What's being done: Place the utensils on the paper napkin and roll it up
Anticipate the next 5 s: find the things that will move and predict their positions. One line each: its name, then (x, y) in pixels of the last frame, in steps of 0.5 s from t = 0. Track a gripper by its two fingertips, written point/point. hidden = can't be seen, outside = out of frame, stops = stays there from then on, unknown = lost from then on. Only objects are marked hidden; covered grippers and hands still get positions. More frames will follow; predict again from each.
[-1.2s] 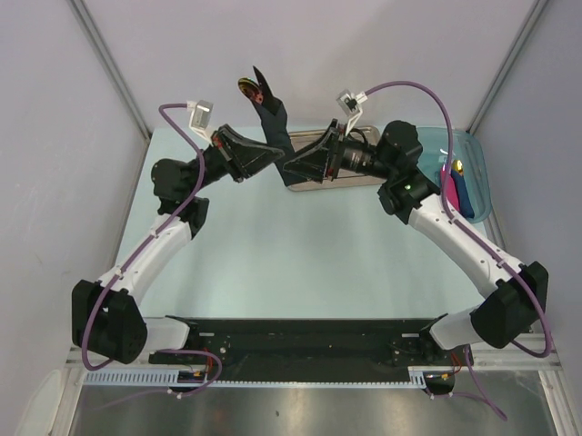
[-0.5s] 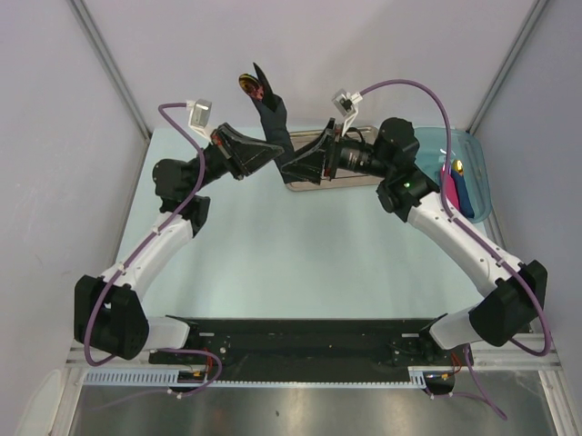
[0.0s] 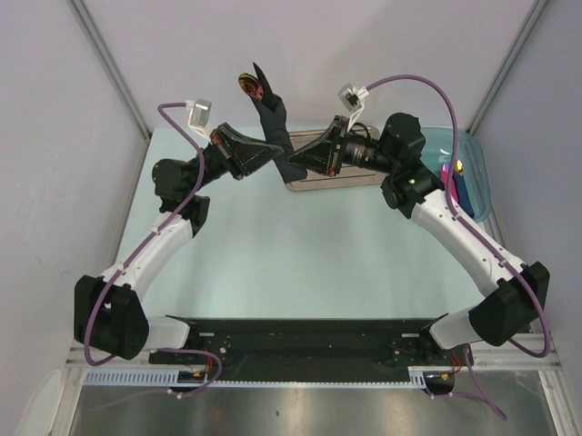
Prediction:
black napkin roll with utensils: (276, 126) (277, 130) (279, 133) (281, 135) (284, 128) (284, 123) (289, 121) (327, 116) (403, 122) (430, 152) (426, 167)
robot's left gripper: (283, 146)/(283, 146) (284, 149)/(284, 149) (286, 155)/(286, 155) (289, 157)/(289, 157) (291, 146)/(291, 146) (291, 143)/(291, 143) (291, 142)/(291, 142) (291, 136)/(293, 146) (289, 148)/(295, 161) (289, 154)/(296, 167) (289, 159)/(297, 169)
robot's right gripper: (289, 157)/(290, 156) (289, 149)/(291, 145) (286, 146)/(291, 137) (288, 138)/(293, 130) (295, 150)/(301, 142) (295, 155)/(298, 150) (297, 152)/(297, 152) (325, 139)/(325, 139) (420, 151)/(420, 151) (430, 177)/(430, 177) (430, 186)/(430, 186)

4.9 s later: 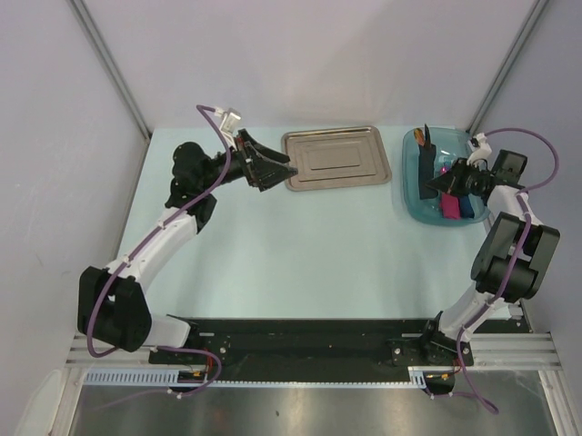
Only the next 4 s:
black napkin roll with utensils: (426, 164) (429, 173) (432, 179) (436, 183) stops
robot's left gripper: (290, 158)/(297, 169) (289, 159)/(297, 169) (290, 161)/(297, 169) (290, 161)/(297, 169) (288, 161)/(296, 168) (289, 164)/(296, 170) (288, 163)/(295, 170) (287, 166)/(294, 172) (273, 167)/(286, 171)
robot's right gripper: (430, 183)/(430, 183) (432, 191)/(432, 191) (435, 197)/(435, 197) (440, 199)/(440, 199) (438, 198)/(444, 201) (437, 197)/(445, 200) (438, 198)/(444, 200) (440, 192)/(449, 195) (442, 161)/(463, 167)

